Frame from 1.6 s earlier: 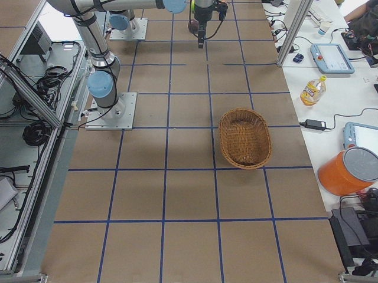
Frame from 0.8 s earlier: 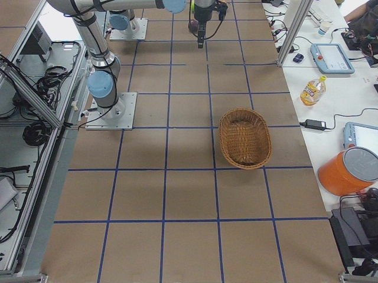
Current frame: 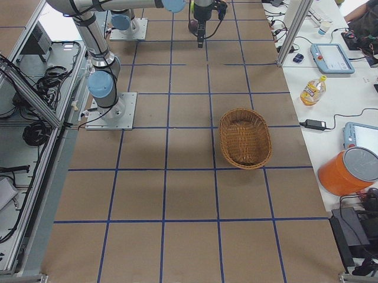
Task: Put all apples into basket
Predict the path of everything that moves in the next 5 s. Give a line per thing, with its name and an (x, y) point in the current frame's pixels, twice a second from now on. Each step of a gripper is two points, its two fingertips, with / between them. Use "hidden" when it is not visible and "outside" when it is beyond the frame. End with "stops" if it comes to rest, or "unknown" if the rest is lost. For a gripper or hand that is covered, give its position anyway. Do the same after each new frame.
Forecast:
dark red apple: (194, 27) (194, 27) (194, 27) (194, 27) (194, 27) (201, 27) (204, 39) (207, 52) (208, 59) stops
robot's left gripper: outside outside/(199, 3) (197, 10)/(194, 17) (194, 19)/(191, 26) (195, 21)/(193, 28) (200, 21)/(200, 27) (203, 35)/(207, 40) (206, 50)/(211, 55) (205, 54)/(210, 60) (210, 43)/(215, 49) (210, 19)/(212, 26)
robot's right gripper: (202, 36)/(200, 47) (202, 36)/(200, 47) (202, 36)/(201, 47) (202, 36)/(200, 47) (202, 36)/(201, 47) (202, 36)/(201, 47) (202, 36)/(201, 48) (203, 37)/(201, 48) (203, 39)/(202, 50) (202, 41)/(200, 52) (207, 43)/(208, 54)

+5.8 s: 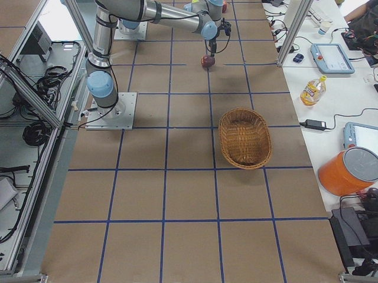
dark red apple: (207, 61) (207, 61) (207, 61) (207, 61) (218, 73) (231, 87) (240, 102) (241, 120) (243, 139) (244, 154) (245, 155)
green apple: hidden hidden hidden (196, 6) (197, 5) (197, 4) (199, 10) (201, 27) (204, 44) (206, 58) (208, 61)
robot's left gripper: outside/(198, 0) outside outside/(194, 2) (197, 1)/(194, 6) (198, 3)/(195, 8) (197, 1)/(196, 7) (200, 4)/(202, 10) (202, 22)/(207, 28) (202, 45)/(210, 48) (203, 56)/(212, 59) (207, 49)/(216, 52)
robot's right gripper: (211, 46)/(212, 56) (209, 52)/(211, 62) (209, 55)/(211, 64) (209, 58)/(210, 66) (217, 55)/(217, 64) (239, 73)/(237, 83) (243, 104)/(243, 115) (246, 134)/(247, 146) (245, 145)/(247, 157) (247, 150)/(248, 162) (247, 142)/(249, 156)

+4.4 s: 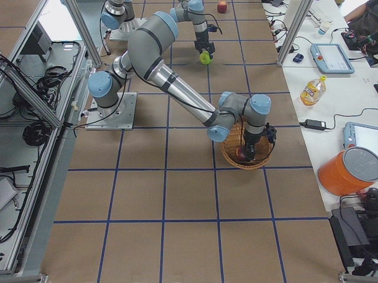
green apple: (206, 58) (208, 60) (208, 61) (208, 61) (208, 61) (208, 61) (208, 61) (208, 61) (208, 61) (215, 64) (224, 69)
robot's left gripper: (203, 55)/(212, 57) (206, 52)/(216, 54) (208, 34)/(216, 38) (210, 12)/(214, 18) outside/(212, 5) outside/(213, 3) (218, 2)/(217, 8) (221, 3)/(220, 9) (223, 4)/(222, 10) stops
robot's right gripper: (247, 149)/(248, 161) (248, 146)/(249, 160) (245, 109)/(248, 124) (234, 63)/(238, 75) (223, 46)/(223, 57) (222, 48)/(217, 58) (218, 51)/(212, 60) (215, 54)/(208, 63) (213, 56)/(207, 64) (212, 57)/(206, 65) (217, 54)/(212, 61)

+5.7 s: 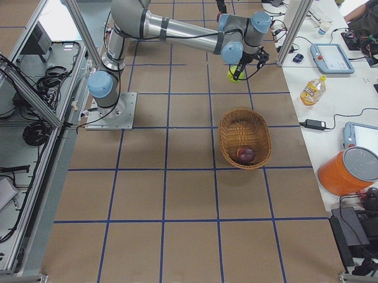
green apple: (235, 74) (239, 110) (241, 132) (239, 138) stops
red-yellow apple: (222, 16) (218, 42) (212, 57) (210, 61) stops
robot's left gripper: (222, 15)/(224, 20) (217, 40)/(222, 44) (210, 53)/(215, 58) (207, 51)/(213, 57) (205, 25)/(212, 31) outside/(201, 2) outside outside stops
robot's right gripper: (240, 71)/(235, 79) (244, 104)/(243, 115) (244, 130)/(246, 142) (241, 132)/(243, 144) (240, 129)/(241, 142) (241, 117)/(244, 132) (236, 74)/(236, 87) (228, 52)/(224, 62) (223, 53)/(218, 62) (218, 55)/(212, 63) (215, 58)/(209, 66)

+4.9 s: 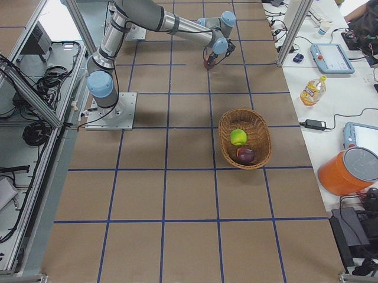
red-yellow apple: (210, 62) (211, 61) (215, 65) (224, 82) (234, 100) (241, 114) (240, 118) (238, 121) stops
robot's right gripper: (215, 57)/(209, 65) (213, 59)/(207, 66) (219, 54)/(213, 61) (239, 59)/(233, 68) (246, 91)/(243, 102) (244, 111)/(243, 123) (241, 117)/(240, 128) (239, 117)/(239, 130) (240, 95)/(240, 109) (230, 60)/(229, 74) (216, 40)/(215, 52)

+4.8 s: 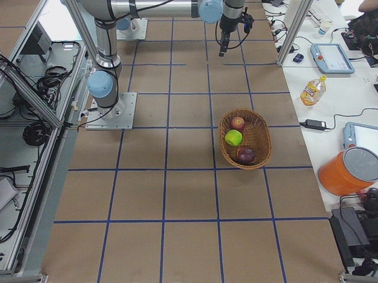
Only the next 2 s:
robot's right gripper: (222, 44)/(220, 56) (207, 41)/(206, 53) (202, 44)/(202, 56) (202, 41)/(201, 53) (202, 38)/(200, 51)

